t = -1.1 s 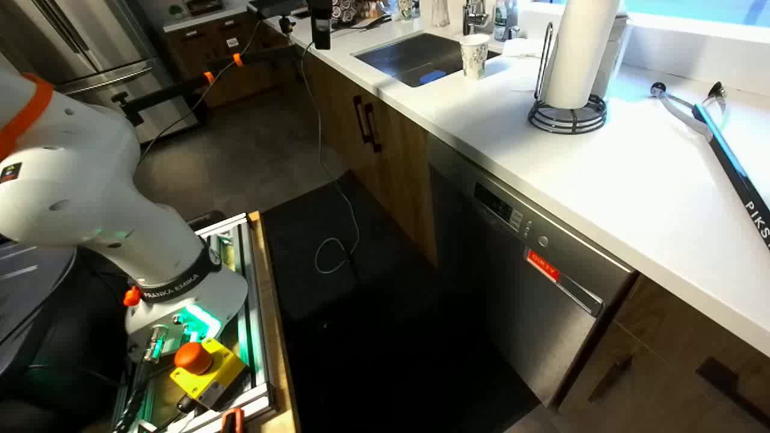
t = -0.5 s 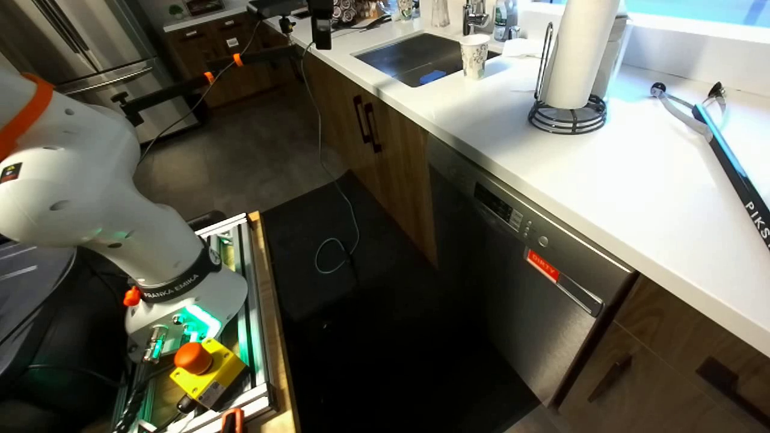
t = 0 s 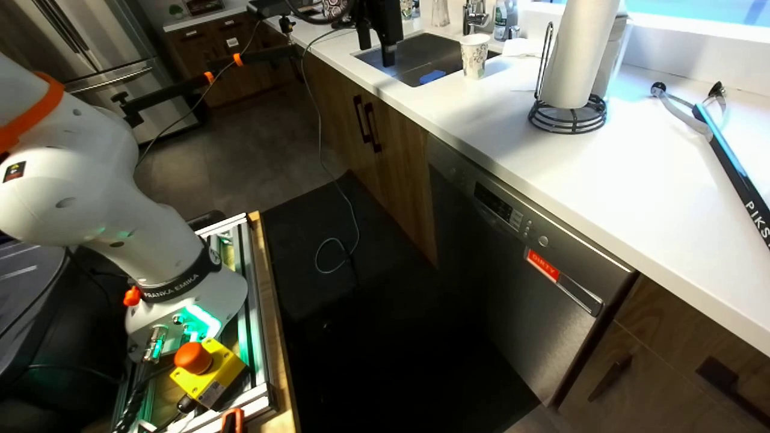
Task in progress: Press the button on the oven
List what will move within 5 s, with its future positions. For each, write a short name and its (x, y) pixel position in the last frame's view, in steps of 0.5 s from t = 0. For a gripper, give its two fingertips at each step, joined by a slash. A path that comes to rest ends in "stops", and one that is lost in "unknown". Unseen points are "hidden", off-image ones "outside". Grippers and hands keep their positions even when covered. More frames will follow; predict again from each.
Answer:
gripper: (390, 66)/(368, 51) (430, 102)/(407, 82) (437, 137)/(419, 113) (431, 157)/(414, 132) (429, 164)/(412, 139) (429, 176)/(420, 159) (445, 161)/(443, 159) (448, 175)/(448, 175) stops

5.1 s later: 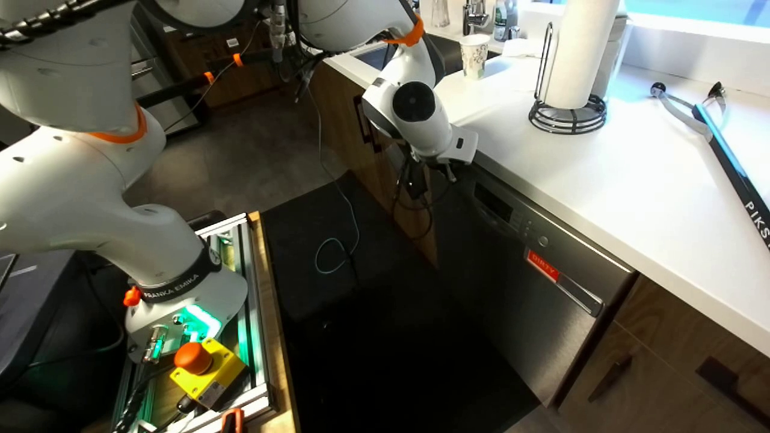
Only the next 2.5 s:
gripper: (449, 174)/(449, 174) (450, 174)/(450, 174) (449, 174)/(449, 174) (417, 198)/(416, 198) (387, 198)/(384, 190) (381, 163)/(373, 148)

